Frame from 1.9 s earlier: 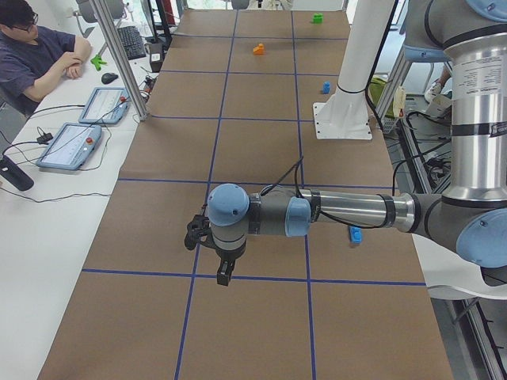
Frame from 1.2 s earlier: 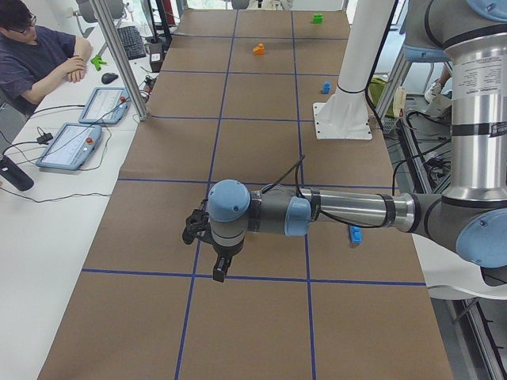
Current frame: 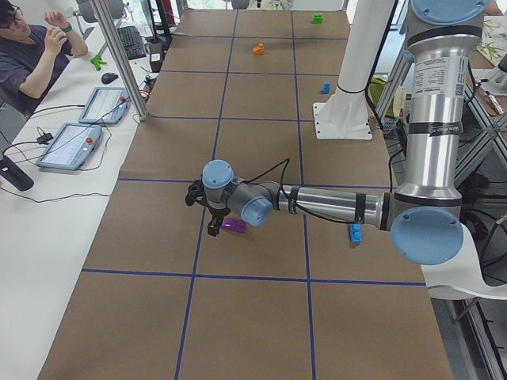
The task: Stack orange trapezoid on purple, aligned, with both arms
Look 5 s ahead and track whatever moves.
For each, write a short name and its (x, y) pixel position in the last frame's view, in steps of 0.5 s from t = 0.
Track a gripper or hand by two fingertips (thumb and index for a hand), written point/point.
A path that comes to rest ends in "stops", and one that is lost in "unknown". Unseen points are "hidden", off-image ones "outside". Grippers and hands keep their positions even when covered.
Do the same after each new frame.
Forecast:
purple trapezoid block: (234, 226) (234, 226) (234, 226) (234, 226) (232, 216) (233, 198) (241, 162) (249, 126) (251, 113) stops
human hand on the left: (62, 32)/(67, 36) (29, 27)/(30, 17) (53, 26)/(57, 21) (83, 25)/(92, 28) (75, 25)/(83, 26) (69, 25)/(76, 25) (69, 26)/(75, 26) (68, 26)/(74, 26) (68, 27)/(75, 27) (66, 26)/(73, 26) (62, 23)/(70, 24)
human hand on the right: (47, 21)/(44, 15) (44, 15)/(41, 9) (53, 15)/(51, 10) (63, 16)/(61, 11) (54, 14)/(52, 9) (48, 13)/(45, 7) (49, 13)/(46, 7) (49, 13)/(47, 7) (50, 13)/(48, 8) (47, 14)/(43, 8) (40, 17)/(31, 9)
robot's left gripper: (217, 232)/(227, 211) (230, 227)/(237, 208) (234, 231)/(242, 214) (236, 232)/(242, 218) (236, 226)/(239, 218) (234, 201)/(236, 193) (245, 150)/(246, 144) (259, 118)/(259, 114) stops

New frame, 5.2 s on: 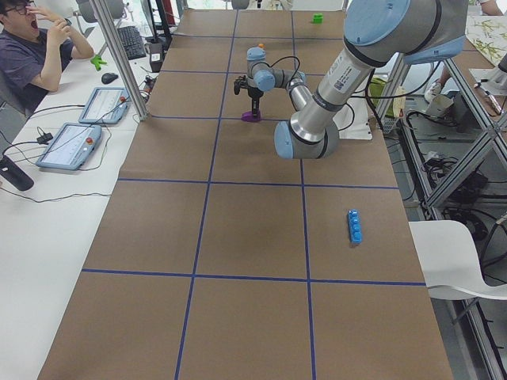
human hand on the left: (60, 22)/(68, 24) (65, 33)/(71, 38) (69, 45)/(75, 51) (72, 51)/(77, 57) (73, 54)/(78, 55) stops
human hand on the right: (37, 17)/(26, 9) (39, 16)/(31, 8) (42, 14)/(35, 7) (48, 12)/(42, 6) (57, 8)/(51, 3) (62, 7)/(56, 3) (57, 13)/(51, 8) stops
robot's left gripper: (255, 118)/(256, 114) (256, 119)/(257, 114) (255, 114)/(256, 102) (250, 115)/(256, 103) (230, 144)/(242, 130) (225, 153)/(239, 140) stops
robot's right gripper: (259, 10)/(257, 3) (259, 10)/(257, 3) (258, 10)/(256, 3) (255, 14)/(254, 7) (257, 27)/(257, 21) (258, 38)/(257, 32) (259, 46)/(258, 39) (261, 51)/(259, 44) (259, 53)/(258, 49) stops

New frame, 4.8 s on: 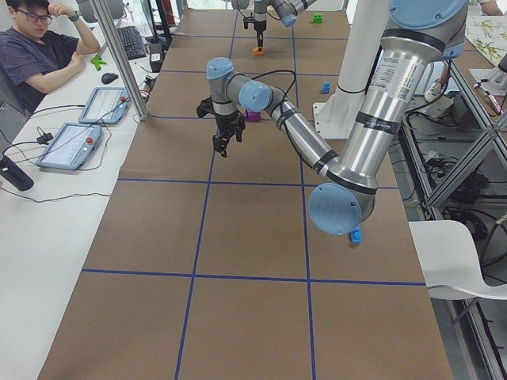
orange trapezoid block: (259, 50) (254, 53) (250, 56) (245, 59) hidden hidden hidden hidden hidden hidden hidden
robot's left gripper: (225, 157)/(239, 143) (225, 157)/(239, 143) (222, 162)/(236, 147) (218, 171)/(230, 154) (218, 177)/(229, 159) stops
robot's right gripper: (260, 53)/(259, 50) (259, 53)/(259, 50) (250, 54)/(250, 52) (245, 61)/(246, 58) (247, 80)/(249, 77) (251, 97)/(252, 93) (254, 104)/(255, 100) (256, 106)/(256, 102) stops

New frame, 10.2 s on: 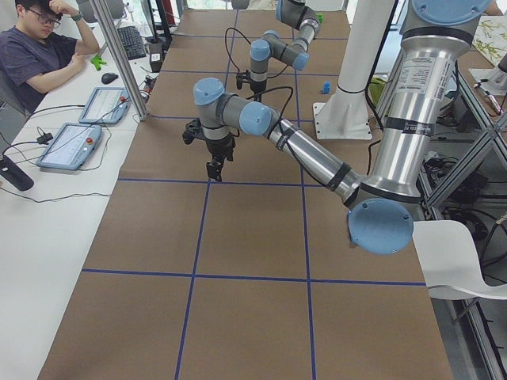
robot's left gripper: (219, 180)/(230, 162) (219, 180)/(230, 162) (218, 180)/(229, 162) (211, 189)/(224, 170) (208, 229)/(223, 207) (226, 272)/(238, 246) (239, 290)/(246, 261) (238, 289)/(242, 258) (233, 276)/(239, 247) stops
robot's right gripper: (256, 114)/(256, 104) (253, 108)/(253, 97) (242, 80)/(242, 70) (235, 47)/(232, 38) (240, 20)/(235, 12) (250, 8)/(246, 1) (255, 4)/outside (257, 4)/outside stops

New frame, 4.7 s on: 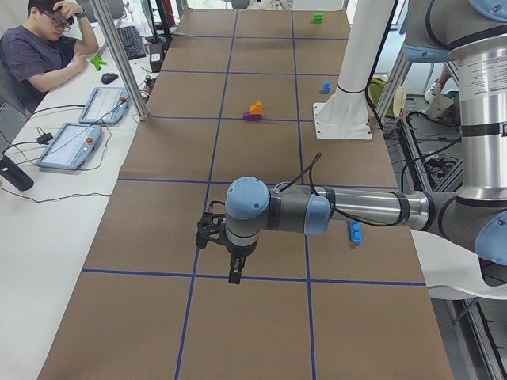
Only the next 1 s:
human hand on the right: (63, 15)/(54, 7) (58, 11)/(47, 5) (55, 10)/(44, 3)

